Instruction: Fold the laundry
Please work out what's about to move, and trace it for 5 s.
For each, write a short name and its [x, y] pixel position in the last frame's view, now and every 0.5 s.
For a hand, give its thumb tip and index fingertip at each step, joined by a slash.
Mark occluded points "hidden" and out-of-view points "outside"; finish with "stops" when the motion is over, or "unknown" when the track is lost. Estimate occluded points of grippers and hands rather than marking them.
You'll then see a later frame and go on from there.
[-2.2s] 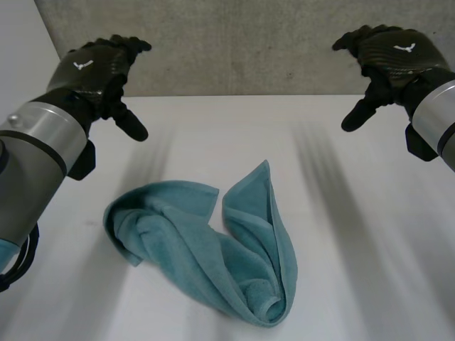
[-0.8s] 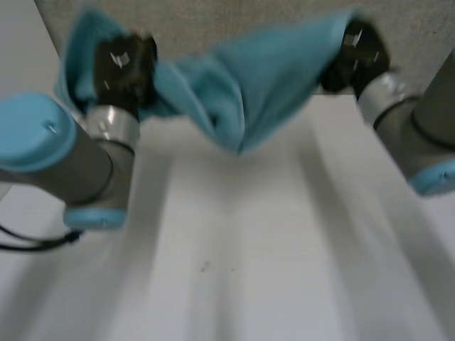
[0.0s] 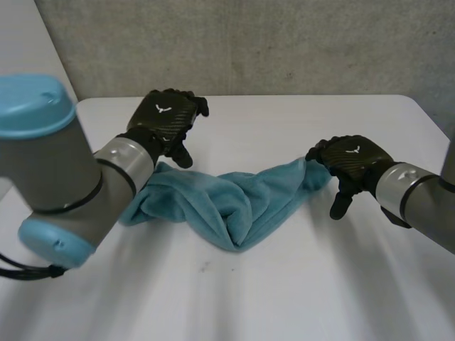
teal towel: [224, 200] [222, 199] [209, 187] [196, 174] [171, 139] [153, 119] [202, 156] [233, 179] [231, 181] stops
left robot hand: [187, 164]/[205, 114] [149, 184]/[166, 149] [126, 143]/[142, 113] [104, 101]/[118, 76] [91, 77]/[104, 54] outside [81, 134]/[88, 121] [78, 134]/[85, 120] [73, 134]/[79, 119] [74, 138]/[81, 123] [75, 139]/[82, 124]
right robot hand: [335, 216]/[308, 158] [359, 239]/[328, 179] [354, 227]/[325, 167] [349, 216]/[322, 156] [308, 221]/[287, 159] [312, 159]/[301, 127] [337, 133]/[330, 123] [349, 184]/[335, 160] [371, 244]/[348, 194] [369, 257]/[350, 215] [367, 250]/[352, 215]

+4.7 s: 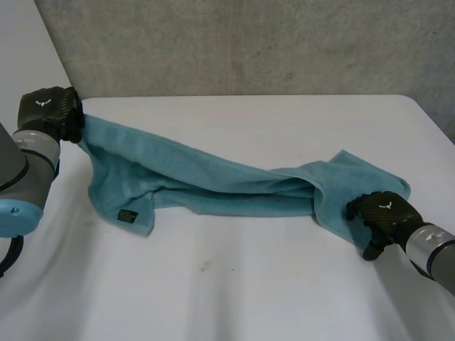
teal towel: [231, 182] [231, 182] [230, 181] [231, 181] [245, 190] [259, 114] [245, 134] [251, 164] [270, 200] [249, 25] [259, 99]
left robot hand: [75, 139]/[82, 124] [75, 139]/[82, 124] [76, 141]/[83, 126] [75, 144]/[81, 129] [43, 134]/[54, 119] [75, 39]/[82, 26] [96, 118]/[102, 103] [92, 169]/[101, 155] [73, 201]/[87, 190] outside outside
right robot hand: [368, 256]/[350, 217] [367, 246]/[354, 214] [371, 225]/[361, 204] [416, 176]/[408, 161] outside outside [378, 161]/[370, 148] [407, 183]/[399, 171] [454, 220]/[446, 209] outside outside

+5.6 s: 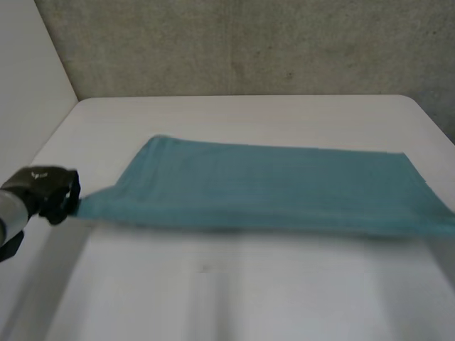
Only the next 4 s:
teal towel: [270, 188] [276, 187] [278, 177] [277, 173] [277, 177] [277, 178] [285, 179] [305, 183] [281, 185]
left robot hand: [59, 220]/[74, 208] [97, 175]/[107, 161] [118, 151]/[127, 135] [125, 148]/[134, 115] [127, 150]/[138, 89] [128, 173]/[141, 105] [128, 178]/[140, 111] [126, 179]/[137, 111] [126, 179]/[136, 112]
right robot hand: outside [441, 182]/[427, 167] [428, 161]/[418, 146] [425, 164]/[415, 138] [434, 191]/[419, 145] [437, 212]/[422, 178] [426, 190]/[419, 171] [405, 135]/[399, 120] [272, 173]/[252, 152]

